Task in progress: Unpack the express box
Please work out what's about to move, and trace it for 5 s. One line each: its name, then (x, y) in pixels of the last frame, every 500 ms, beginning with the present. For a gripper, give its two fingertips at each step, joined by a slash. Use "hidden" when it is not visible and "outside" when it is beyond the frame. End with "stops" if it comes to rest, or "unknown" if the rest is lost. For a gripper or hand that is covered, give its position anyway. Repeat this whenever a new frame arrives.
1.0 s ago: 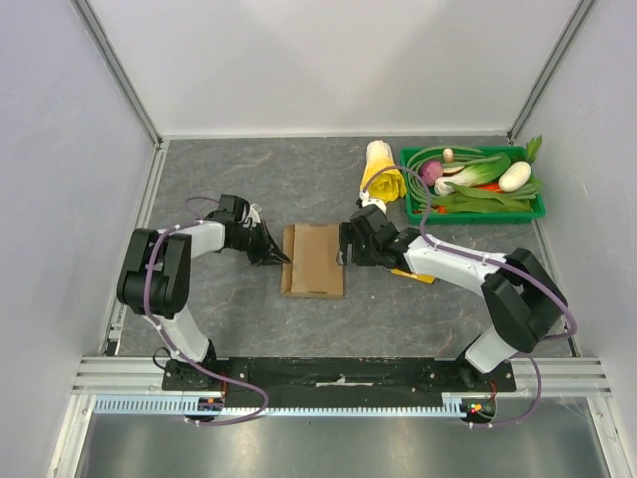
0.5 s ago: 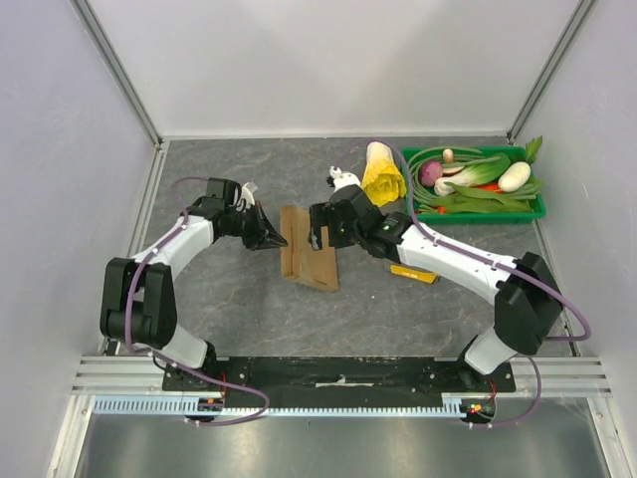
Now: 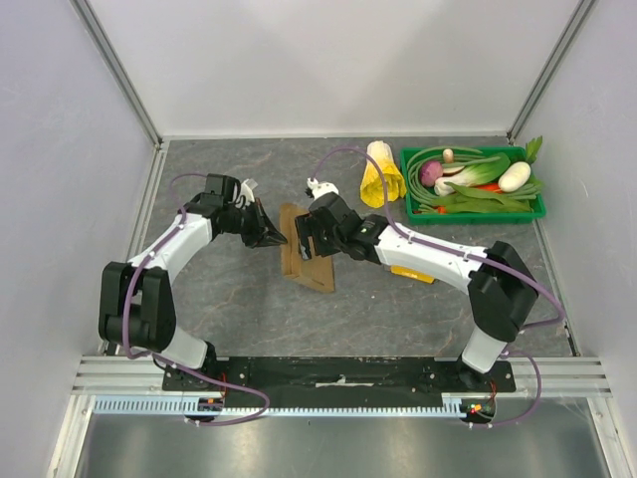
brown cardboard box: (307, 249) (309, 249) (311, 248) (312, 250) (307, 254) (302, 258) (298, 259) (297, 259) (297, 257) (294, 246) (290, 235)
white tube with red cap: hidden hidden (302, 249) (303, 252) (303, 257) (303, 263) (303, 263) (303, 263) (307, 248) (340, 231) (359, 240)
robot's left gripper: (286, 241)/(286, 241) (287, 232)/(287, 232) (289, 231)/(289, 231) (290, 230)/(290, 230) (281, 238)/(281, 238) (263, 257)/(269, 253) (263, 260)/(264, 259) (264, 261)/(264, 261) (263, 261)/(263, 261) (259, 250)/(259, 250) (258, 235)/(260, 234)
robot's right gripper: (302, 249)/(327, 241) (317, 242)/(342, 237) (318, 239)/(345, 234) (330, 255)/(349, 251) (334, 259)/(353, 256) (310, 263)/(331, 258) (299, 271)/(317, 267) (299, 270)/(307, 269) (304, 261)/(310, 260) (336, 225)/(342, 225) (357, 246)/(364, 245)

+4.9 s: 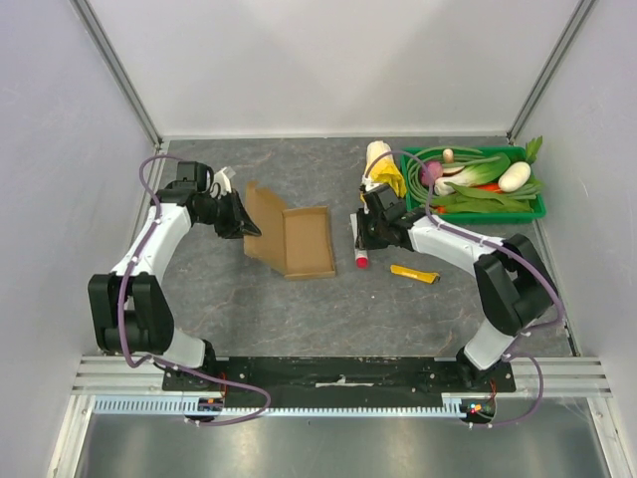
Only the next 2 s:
robot's left gripper: (259, 234)/(260, 233) (251, 237)/(262, 232) (235, 223)/(260, 216) (191, 238)/(222, 229) (173, 267)/(206, 258)
robot's right gripper: (357, 245)/(364, 245) (356, 251)/(376, 250) (373, 218)/(407, 217) (475, 193)/(518, 204) (537, 200)/(583, 211)

